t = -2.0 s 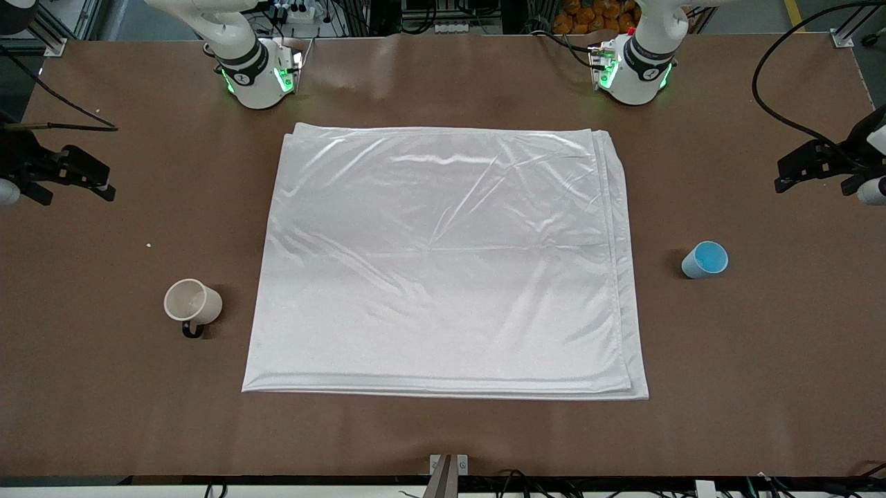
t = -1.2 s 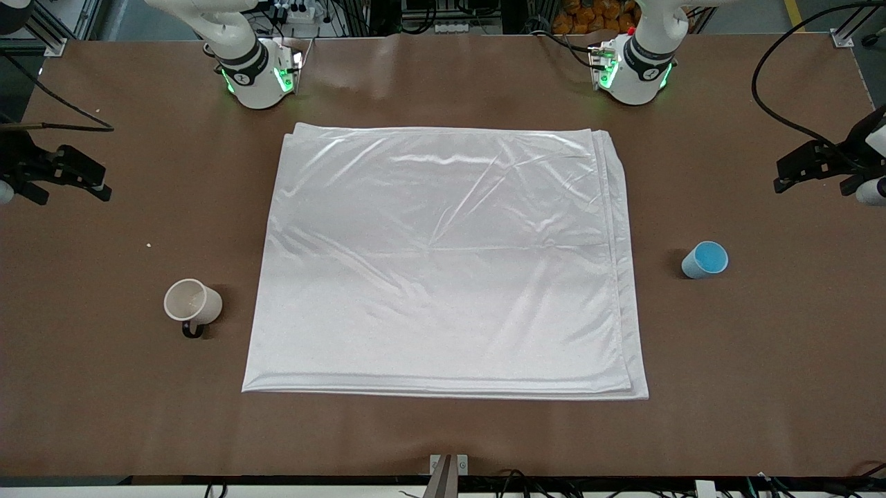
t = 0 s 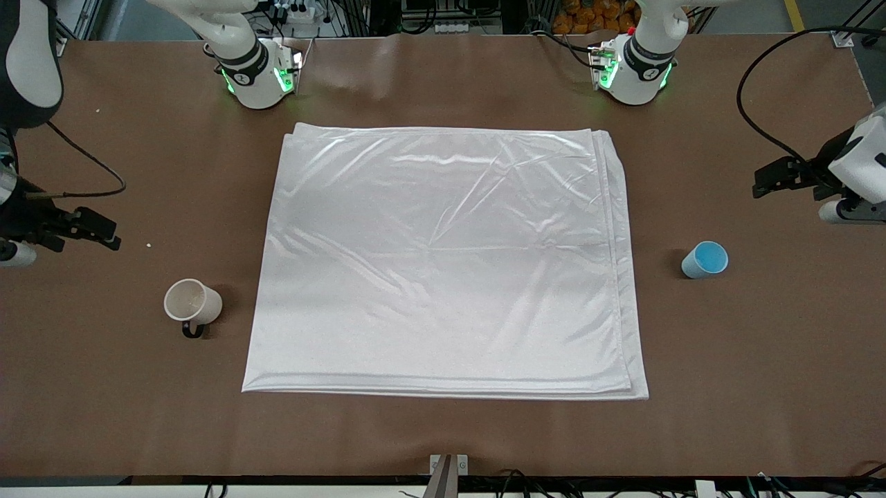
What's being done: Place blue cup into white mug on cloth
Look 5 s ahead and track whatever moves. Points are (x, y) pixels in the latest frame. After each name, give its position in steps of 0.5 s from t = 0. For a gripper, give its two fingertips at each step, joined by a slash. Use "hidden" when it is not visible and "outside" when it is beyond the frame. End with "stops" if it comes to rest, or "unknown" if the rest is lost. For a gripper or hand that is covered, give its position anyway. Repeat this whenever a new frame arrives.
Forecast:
white mug: (192, 304) (192, 304) (192, 304) (192, 304) (192, 304) (199, 310) (251, 300) (331, 281) (406, 262) (424, 252) (428, 253)
blue cup: (705, 260) (705, 260) (705, 260) (705, 260) (703, 260) (703, 260) (703, 260) (703, 260) (717, 270) (710, 278) (679, 277)
left gripper: (118, 249)/(120, 241) (148, 296)/(151, 288) (191, 335)/(192, 325) (202, 335)/(202, 324) (199, 333)/(198, 321) (206, 340)/(203, 328) (256, 336)/(257, 324) (334, 316)/(340, 302) (409, 292)/(416, 280) (427, 282)/(435, 269) (431, 285)/(440, 271)
right gripper: (755, 196)/(753, 188) (723, 221)/(721, 213) (698, 243)/(696, 235) (685, 261)/(684, 252) (684, 270)/(682, 257) (685, 272)/(684, 260) (685, 275)/(684, 263) (688, 275)/(687, 263) (700, 285)/(698, 272) (695, 294)/(691, 282) (662, 293)/(660, 281)

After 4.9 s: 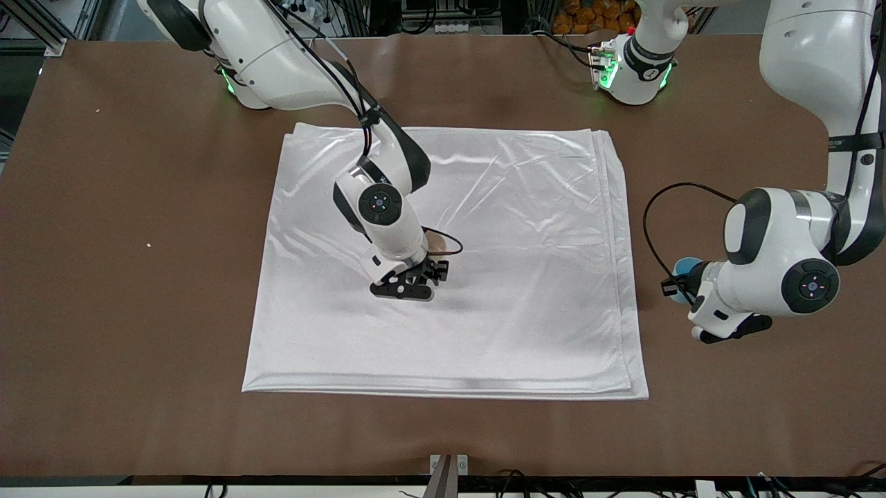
blue cup: (685, 278) (651, 274) (604, 259) hidden hidden hidden (479, 224) hidden hidden hidden hidden
left gripper: (433, 284)/(443, 270) (418, 289)/(425, 275) (353, 281)/(360, 268) (256, 265)/(260, 255) (168, 245)/(171, 236) (122, 233)/(125, 224) (115, 229)/(119, 219) (118, 225)/(123, 215) stops
right gripper: (669, 295)/(666, 282) (634, 288)/(631, 277) (584, 274)/(582, 263) (541, 258)/(538, 247) (504, 246)/(502, 235) (480, 237)/(477, 226) (467, 231)/(464, 219) (452, 225)/(450, 214) (436, 223)/(434, 212) (425, 231)/(423, 219) (414, 240)/(411, 229)

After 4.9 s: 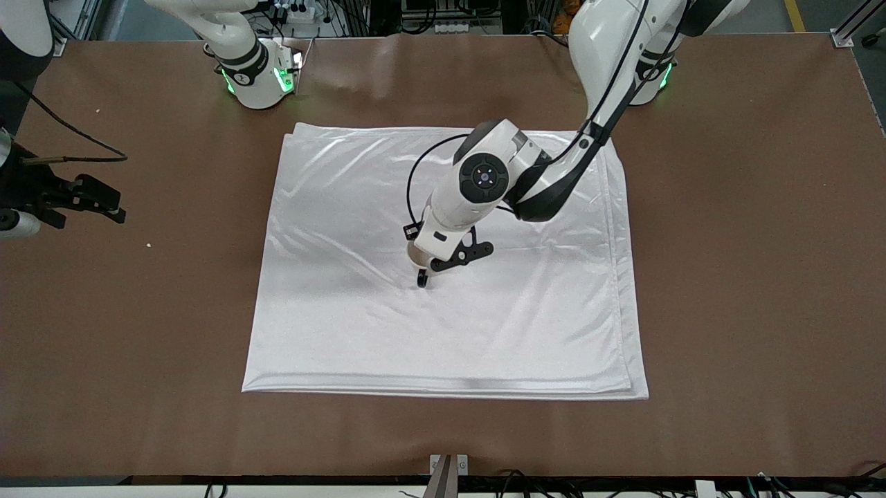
right gripper: (415, 241)/(413, 230) (408, 238)/(406, 227) (405, 242)/(403, 231) (404, 248)/(401, 237) (425, 274)/(423, 261) (528, 328)/(523, 316) (627, 348)/(622, 336) (702, 339)/(698, 325) (761, 308)/(758, 295) (775, 266)/(771, 256) (764, 227)/(760, 218)

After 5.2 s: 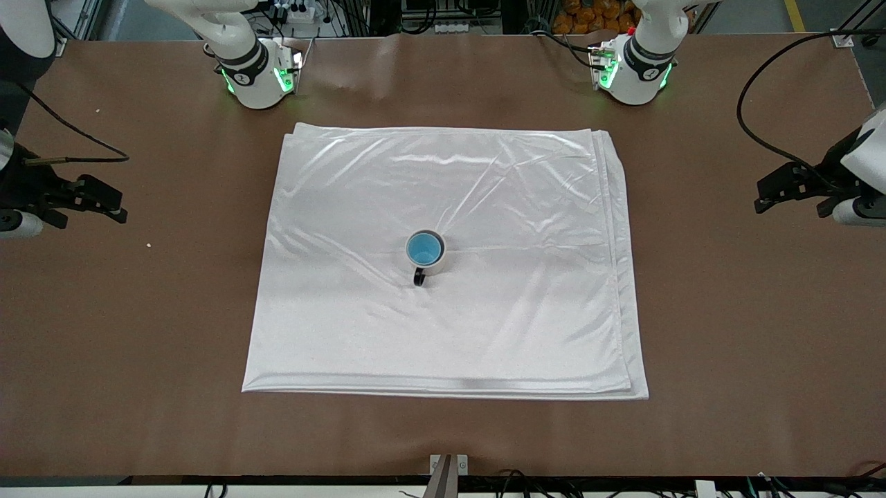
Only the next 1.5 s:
right gripper: (759, 213)/(755, 203) (772, 198)/(770, 187) (768, 195)/(766, 184) (763, 194)/(761, 184)

